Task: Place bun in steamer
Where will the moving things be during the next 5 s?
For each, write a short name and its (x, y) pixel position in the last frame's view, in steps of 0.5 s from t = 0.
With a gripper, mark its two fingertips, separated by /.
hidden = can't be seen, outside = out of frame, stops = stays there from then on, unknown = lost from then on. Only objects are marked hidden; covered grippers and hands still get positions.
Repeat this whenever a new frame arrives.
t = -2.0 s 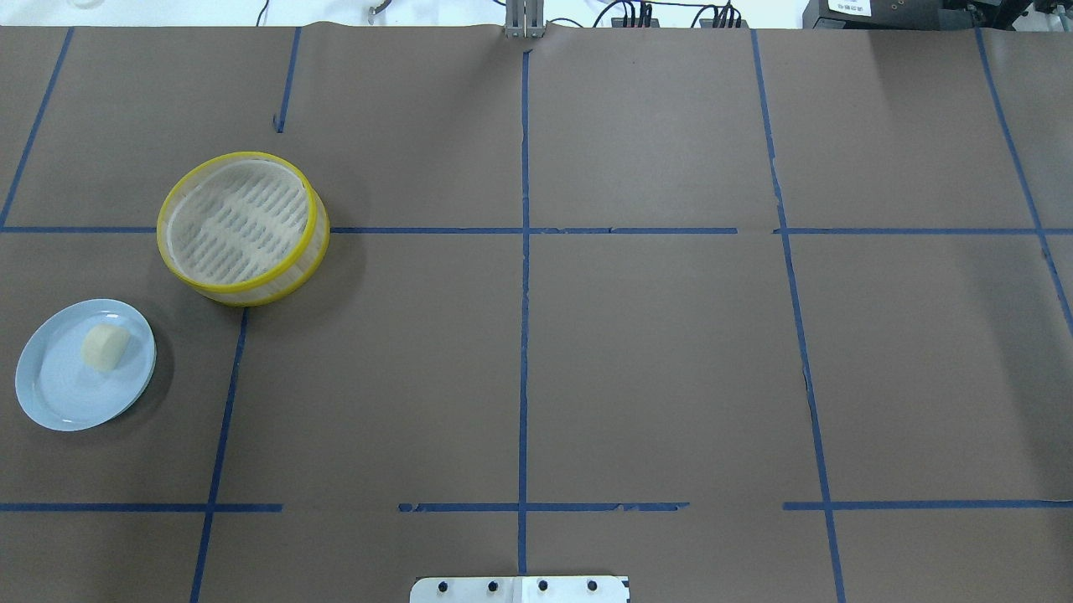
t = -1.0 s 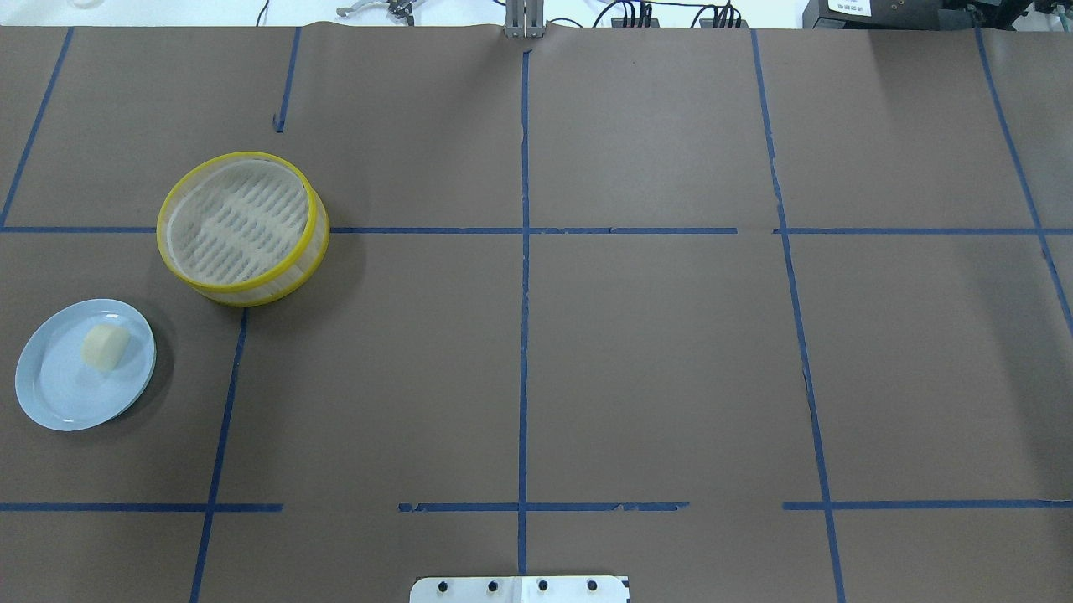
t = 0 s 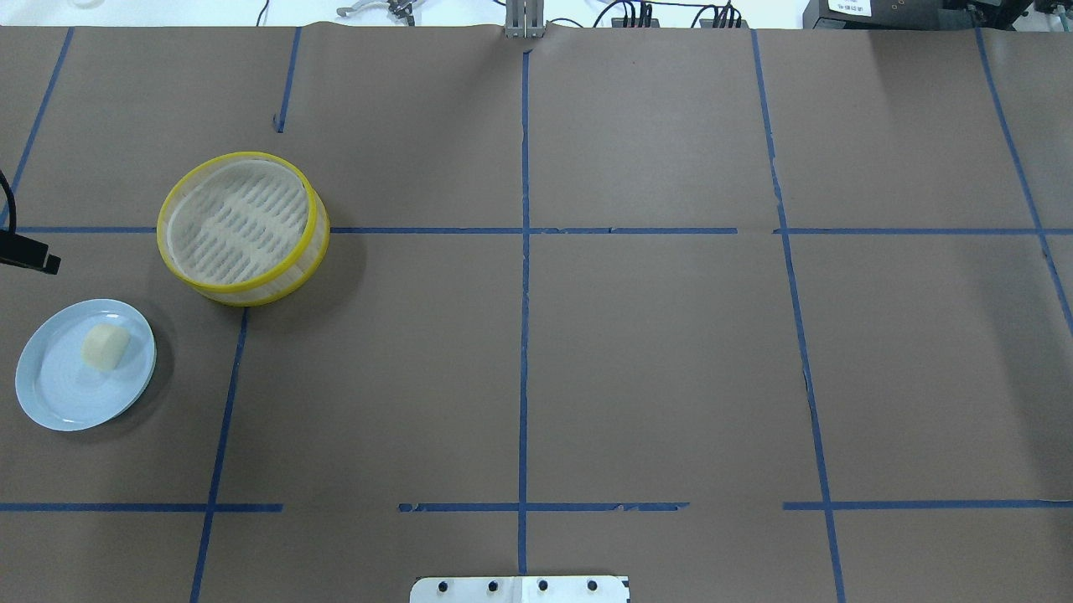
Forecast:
white bun: (104, 347) (104, 347) (104, 347) (104, 347) (104, 347) (104, 347) (104, 347) (100, 346) (79, 342) (47, 287) (99, 195)
robot's left gripper: outside/(53, 266) (28, 314)/(91, 319) (55, 323)/(116, 330) (61, 331)/(122, 339) (67, 341)/(126, 349) (78, 344)/(123, 350) (89, 346)/(118, 350) (99, 345)/(109, 347) (75, 343)/(85, 345) (23, 286)/(35, 289) (96, 189)/(109, 191)

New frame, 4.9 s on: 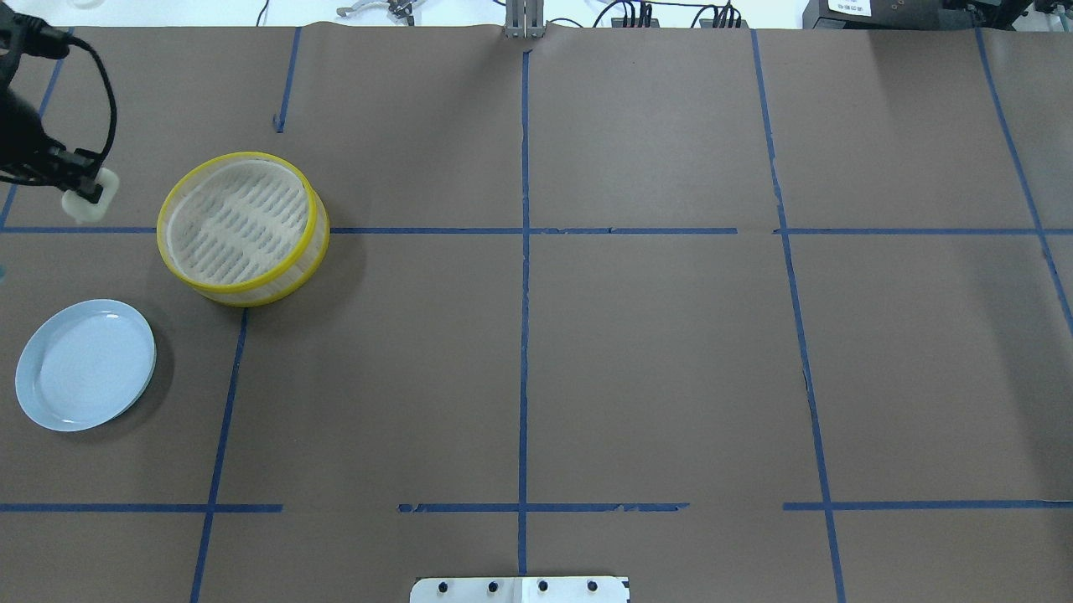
white bun: (91, 194) (166, 199) (222, 207) (237, 221) (250, 233) stops
robot's left gripper: (82, 196)/(95, 199) (187, 188)/(198, 190) (216, 210)/(226, 212) (232, 225)/(242, 228) (230, 229)/(252, 234) (204, 205)/(261, 220) (83, 140)/(152, 158) outside outside outside outside

